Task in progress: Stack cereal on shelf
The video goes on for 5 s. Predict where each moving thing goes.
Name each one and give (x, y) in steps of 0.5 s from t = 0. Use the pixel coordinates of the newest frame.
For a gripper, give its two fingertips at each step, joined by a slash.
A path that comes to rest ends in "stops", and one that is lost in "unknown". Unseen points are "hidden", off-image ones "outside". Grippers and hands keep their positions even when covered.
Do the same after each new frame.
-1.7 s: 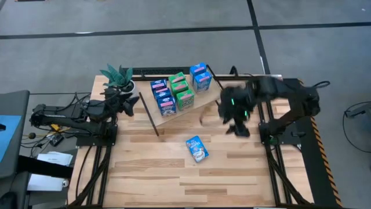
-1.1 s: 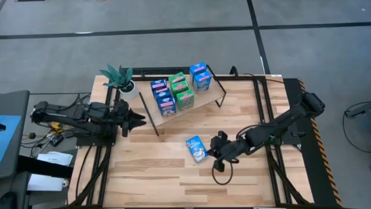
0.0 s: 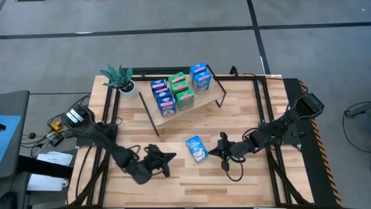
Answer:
robot's left gripper: (177, 154)/(177, 154) (183, 155)/(183, 155) (183, 154)/(183, 154) (183, 153)/(183, 153) (185, 152)/(185, 152) (197, 151)/(197, 151) (197, 154)/(197, 154) (194, 155)/(194, 155) (189, 153)/(189, 153) stops
robot's right gripper: (208, 153)/(208, 153) (205, 154)/(205, 154) (206, 157)/(206, 157) (210, 158)/(210, 158) (211, 158)/(211, 158) (211, 159)/(211, 159) (211, 159)/(211, 159) (211, 159)/(211, 159) (211, 160)/(211, 159) (209, 157)/(209, 157) (209, 150)/(209, 150)

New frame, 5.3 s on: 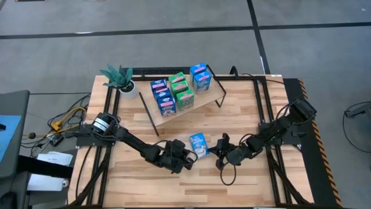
light blue cereal box: (199, 146) (212, 145) (212, 144) (210, 142) (207, 141) (206, 140) (206, 140) (206, 140) (207, 140) (209, 139) (209, 136)
robot's left gripper: (191, 151)/(191, 151) (193, 152)/(193, 152) (200, 146)/(200, 146) (201, 141)/(201, 141) (199, 142)/(199, 142) (197, 143)/(197, 143) (197, 143)/(197, 143) (196, 143)/(196, 143) (196, 143)/(196, 143) (196, 144)/(196, 144) (193, 143)/(194, 145)
robot's right gripper: (209, 150)/(209, 150) (212, 152)/(212, 152) (211, 151)/(211, 151) (209, 154)/(210, 154) (210, 149)/(210, 149) (225, 146)/(225, 137) (218, 137)/(216, 124) (214, 138)/(209, 127) (214, 140)/(208, 131) (215, 137)/(212, 133) (215, 133)/(212, 127)

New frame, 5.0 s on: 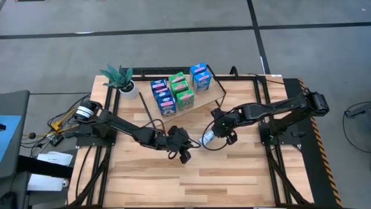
light blue cereal box: (209, 136) (206, 135) (204, 134) (203, 133) (203, 134) (204, 134) (219, 134) (217, 128) (214, 120) (214, 123) (214, 127)
robot's left gripper: (193, 143)/(194, 145) (195, 134)/(199, 146) (195, 133)/(200, 145) (196, 133)/(201, 144) (197, 136)/(200, 142) (198, 137)/(201, 143) (211, 135)/(211, 144) (208, 127)/(208, 136) (205, 120)/(205, 129) (205, 123)/(205, 131) (205, 127)/(204, 136)
robot's right gripper: (215, 133)/(212, 127) (213, 132)/(211, 127) (210, 130)/(208, 125) (208, 130)/(206, 125) (208, 132)/(206, 126) (218, 131)/(216, 119) (240, 128)/(235, 115) (241, 123)/(238, 108) (236, 124)/(234, 104) (231, 127)/(228, 106) (228, 131)/(224, 111)

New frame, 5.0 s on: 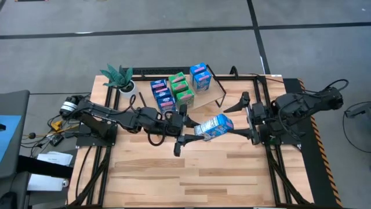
light blue cereal box: (214, 127) (214, 126) (214, 126) (214, 126) (214, 125) (214, 123) (215, 108) (214, 98) (211, 96) stops
robot's left gripper: (205, 127)/(204, 136) (205, 127)/(204, 135) (205, 126)/(204, 135) (205, 126)/(204, 135) (205, 126)/(204, 135) (203, 121)/(204, 130) (186, 121)/(189, 134) (174, 117)/(176, 130) (160, 101)/(164, 114) stops
robot's right gripper: (228, 131)/(224, 111) (231, 127)/(228, 114) (230, 129)/(227, 108) (227, 130)/(224, 112) (228, 128)/(225, 115) (227, 124)/(226, 117) (226, 108)/(226, 101) (217, 98)/(215, 92) (215, 95)/(213, 90) (213, 95)/(211, 90) (213, 93)/(210, 88)

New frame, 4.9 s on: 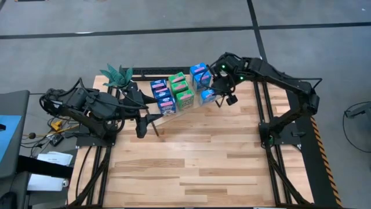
robot's left gripper: (159, 100)/(163, 113) (159, 100)/(163, 113) (159, 100)/(163, 113) (159, 100)/(163, 113) (159, 100)/(162, 113) (159, 100)/(162, 113) (159, 100)/(163, 113) (161, 98)/(164, 111) (153, 90)/(154, 104) (130, 93)/(130, 104) (136, 109)/(135, 116)
robot's right gripper: (212, 94)/(210, 90) (212, 93)/(210, 88) (212, 93)/(210, 88) (211, 92)/(208, 85) (212, 91)/(208, 82) (212, 90)/(209, 81) (212, 90)/(210, 81) (219, 73)/(218, 61) (258, 80)/(258, 67) (273, 91)/(273, 79) (259, 105)/(258, 95)

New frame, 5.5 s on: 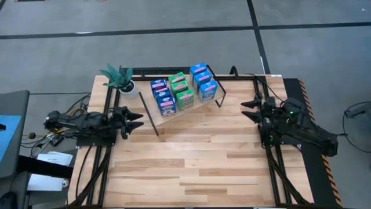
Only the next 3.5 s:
robot's right gripper: (241, 111)/(241, 103) (235, 117)/(234, 109) (233, 119)/(232, 112) stops

